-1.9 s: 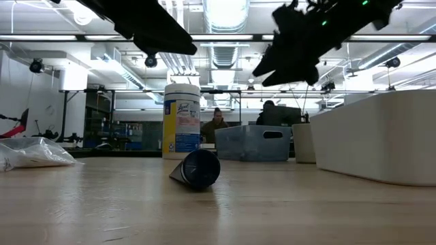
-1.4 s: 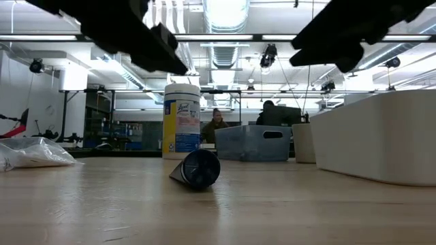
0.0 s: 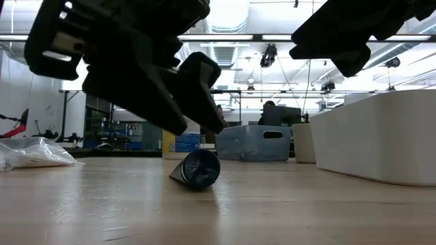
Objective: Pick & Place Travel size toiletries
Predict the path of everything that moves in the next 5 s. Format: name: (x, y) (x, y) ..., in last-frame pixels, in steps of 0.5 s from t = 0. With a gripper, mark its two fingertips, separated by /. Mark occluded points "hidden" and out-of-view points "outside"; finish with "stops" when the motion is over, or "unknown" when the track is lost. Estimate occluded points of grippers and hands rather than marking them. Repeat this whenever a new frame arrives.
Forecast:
dark blue tube: (196, 169) (196, 169) (196, 169) (197, 170) (206, 173) (209, 174) (210, 173) (221, 160) (240, 96) (204, 31) (178, 6)
robot's left gripper: (218, 129)/(184, 131) (192, 153)/(151, 161) (185, 168)/(145, 180) (186, 169)/(152, 177) (210, 112)/(166, 114) (212, 159)/(175, 173) (212, 176)/(180, 190) (214, 174)/(198, 181) (239, 103)/(225, 101) (220, 44)/(211, 41) outside
robot's right gripper: (293, 42)/(291, 55) (293, 44)/(291, 53) (293, 46)/(291, 52) (290, 33)/(287, 45) (292, 28)/(288, 45) (292, 26)/(288, 47) (289, 23)/(285, 43) (286, 26)/(285, 38) (285, 31)/(284, 45) (277, 50)/(276, 63) outside/(235, 24)

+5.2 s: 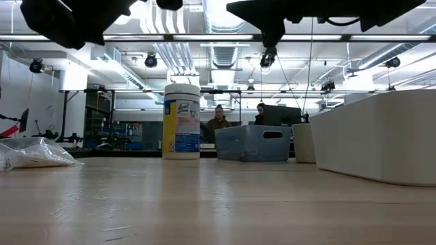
dark blue tube: (170, 1) hidden hidden hidden hidden hidden hidden (328, 7) (365, 43) (392, 81) hidden
robot's left gripper: outside outside outside outside outside outside outside (214, 27)/(200, 15) (209, 47)/(197, 38) (207, 51)/(195, 43) (204, 56)/(192, 47)
robot's right gripper: outside/(226, 6) outside outside outside outside outside outside outside (402, 42)/(402, 42) (424, 68)/(424, 68) (433, 94)/(433, 94)

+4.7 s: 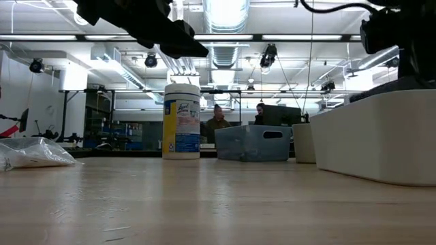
clear bag of white items: (38, 152) (38, 152) (38, 152) (38, 152) (38, 152) (38, 152) (38, 152) (38, 152) (43, 154) (72, 144) (130, 101)
robot's left gripper: (205, 54)/(193, 46) (200, 62)/(188, 53) (190, 75)/(175, 68) (183, 82)/(169, 73) (130, 111)/(117, 103) (125, 117)/(115, 111) (87, 130)/(74, 129) (71, 128)/(65, 128) (32, 147)/(29, 151) (59, 144)/(59, 143) (134, 92)/(134, 92)
robot's right gripper: (429, 77)/(429, 77) (427, 97)/(427, 97) (432, 104)/(433, 113) outside (423, 75)/(409, 104) (380, 43)/(356, 81) (338, 12)/(311, 55) (326, 60)/(302, 91) (302, 41)/(280, 68) (301, 33)/(280, 57) outside/(263, 20)

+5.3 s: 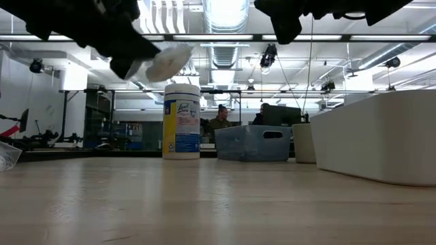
clear bag of white items: (161, 62) (194, 54) (225, 45) (240, 45) (243, 51) (265, 52) (315, 46) hidden hidden hidden hidden
robot's left gripper: (162, 57)/(162, 57) (191, 49)/(191, 49) (230, 41)/(230, 41) (237, 32)/(237, 32) (235, 40)/(235, 39) (228, 50)/(228, 46) (215, 71)/(215, 67) (213, 74)/(213, 70) (211, 77)/(211, 73) stops
robot's right gripper: outside/(255, 4) outside/(247, 22) (248, 7)/(248, 29) (249, 17)/(249, 35) (250, 30)/(250, 32) (261, 38)/(261, 40) (316, 27)/(315, 30) (404, 28)/(403, 32) outside outside outside

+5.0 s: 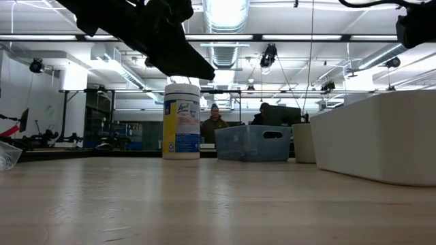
robot's left gripper: (212, 77)/(211, 73) (211, 77)/(211, 73) (211, 78)/(211, 74) (209, 80)/(208, 76) (189, 91)/(185, 86) (132, 79)/(124, 70) (82, 123)/(76, 118) (28, 140)/(18, 137) (3, 140)/outside outside outside
robot's right gripper: outside outside outside outside (362, 21)/(352, 46) (315, 32)/(304, 48) (289, 59)/(282, 70) (264, 80)/(261, 85) (264, 74)/(263, 76) (265, 66)/(264, 68) (269, 70)/(265, 75)

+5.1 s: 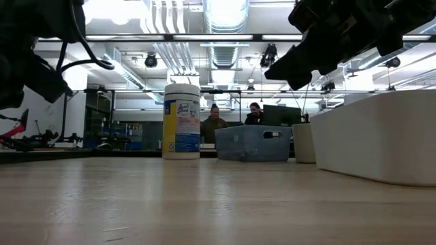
clear bag of white items: hidden (5, 159) (18, 160) (54, 150) (149, 94) (172, 75) (177, 66) (182, 56) (183, 55) stops
robot's left gripper: outside outside (9, 152)/(6, 152) (64, 143)/(64, 143) (157, 86)/(157, 86) (181, 40)/(181, 40) (178, 41)/(178, 41) stops
robot's right gripper: (269, 70)/(265, 75) (270, 70)/(264, 76) (274, 77)/(268, 84) (273, 68)/(269, 73) (258, 44)/(256, 49) (226, 51)/(228, 63) (188, 42)/(193, 56) (201, 66)/(204, 71) (198, 59)/(201, 66) (195, 46)/(200, 60) (202, 56)/(202, 56)

